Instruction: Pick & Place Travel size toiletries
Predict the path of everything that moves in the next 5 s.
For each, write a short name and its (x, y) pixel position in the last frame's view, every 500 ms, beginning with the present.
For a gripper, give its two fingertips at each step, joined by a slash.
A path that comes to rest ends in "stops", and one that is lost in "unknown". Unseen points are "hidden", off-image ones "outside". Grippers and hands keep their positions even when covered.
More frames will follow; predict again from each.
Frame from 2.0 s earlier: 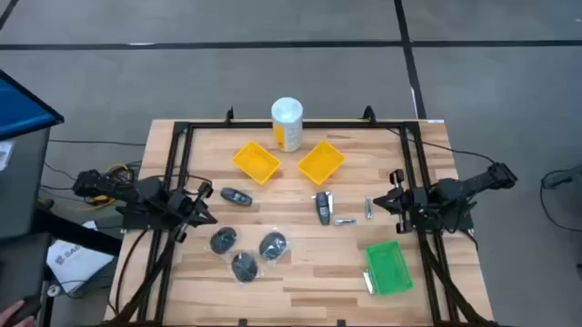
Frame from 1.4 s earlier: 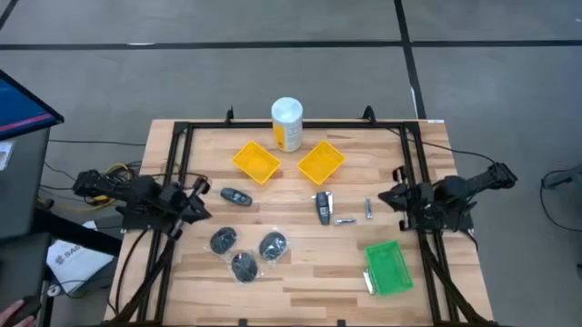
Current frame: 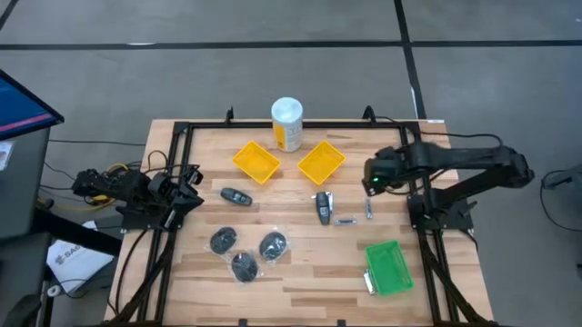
silver nail clipper: (368, 208) (368, 208) (368, 208) (368, 208) (370, 208) hidden hidden hidden (389, 272) stops
robot's right gripper: (374, 186)/(390, 180) (364, 208)/(379, 203) (359, 214)/(373, 210) (365, 212)/(367, 212) (362, 210)/(364, 209) (378, 254)/(380, 253) (393, 270)/(396, 269) (388, 272)/(396, 270) (377, 270)/(386, 264) (353, 240)/(355, 227) (343, 229)/(341, 214)

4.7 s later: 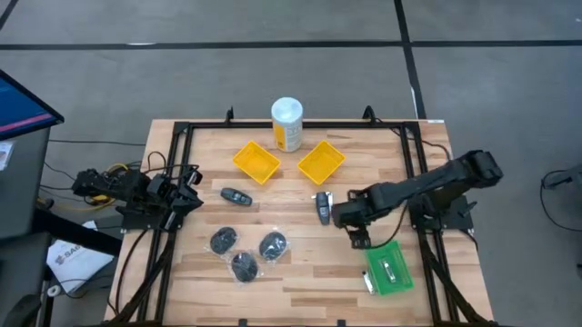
silver nail clipper: hidden hidden hidden hidden (354, 226) (380, 239) (400, 257) (394, 267) hidden (392, 265) (392, 265)
robot's right gripper: (350, 233)/(349, 218) (342, 227)/(341, 213) (340, 224)/(339, 220) (339, 223)/(339, 220) (348, 233)/(347, 231) (383, 242)/(383, 240) (392, 255)/(394, 254) (385, 263)/(387, 261) (385, 267)/(392, 260) (359, 270)/(358, 260) (356, 286)/(344, 271)

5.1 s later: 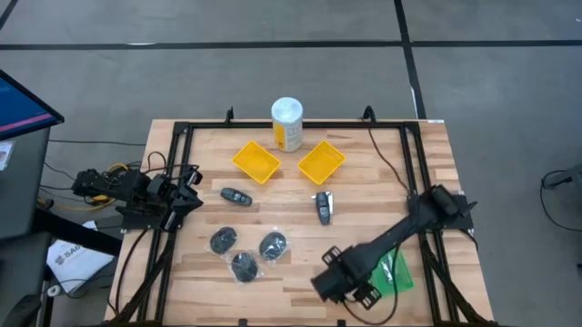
robot's right gripper: (357, 291)/(344, 276) (363, 302)/(349, 288) (376, 299)/(360, 288) (378, 292)/(362, 281) (349, 306)/(352, 286) (355, 299)/(367, 285) (367, 294)/(369, 292) (371, 285)/(371, 285) (372, 284)/(372, 284) (354, 279)/(354, 279) (336, 274)/(335, 274)

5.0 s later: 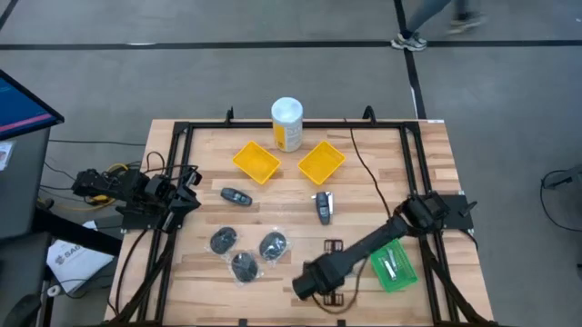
robot's right gripper: (336, 274)/(335, 274) (335, 297)/(330, 279) (347, 290)/(340, 273) (343, 284)/(339, 272) (341, 281)/(340, 279) (341, 273)/(341, 270) (381, 247)/(383, 244) (387, 265)/(389, 262) (389, 270)/(395, 262) (359, 217)/(366, 211) (334, 197)/(344, 192)

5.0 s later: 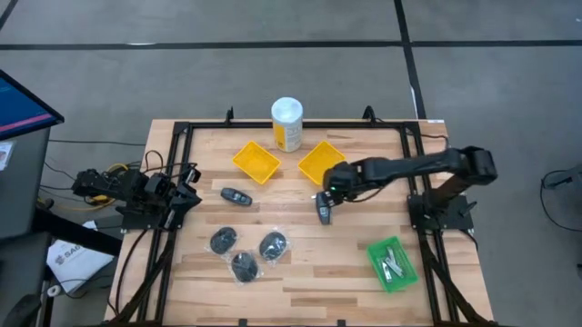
silver nail clipper: (330, 203) (330, 203) (330, 203) (331, 203) (334, 202) (345, 201) (366, 203) hidden hidden hidden hidden
robot's right gripper: (334, 197)/(344, 192) (326, 199)/(335, 195) (324, 198)/(334, 194) (326, 203)/(335, 199) (329, 202)/(331, 201) (338, 195)/(340, 194) (374, 213)/(376, 212) (406, 250)/(408, 249) (405, 263)/(407, 262) (403, 263)/(407, 260) (384, 257)/(393, 249)

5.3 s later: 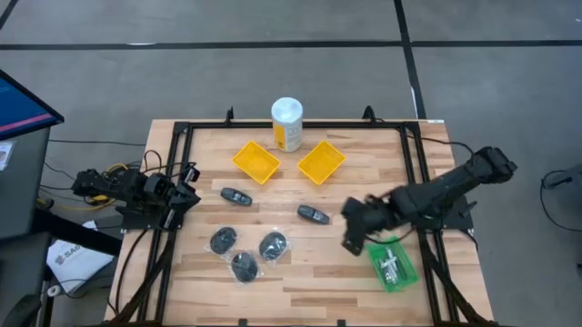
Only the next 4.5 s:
black car key fob: (314, 214) (314, 214) (314, 214) (314, 213) (314, 212) hidden (321, 156) hidden hidden hidden
robot's right gripper: (344, 238)/(350, 225) (314, 227)/(319, 209) (305, 222)/(311, 205) (306, 217)/(310, 206) (304, 216)/(307, 206) (294, 161)/(302, 153) (312, 153)/(321, 148) (313, 155)/(319, 147) (320, 162)/(320, 152) (318, 168)/(317, 156)

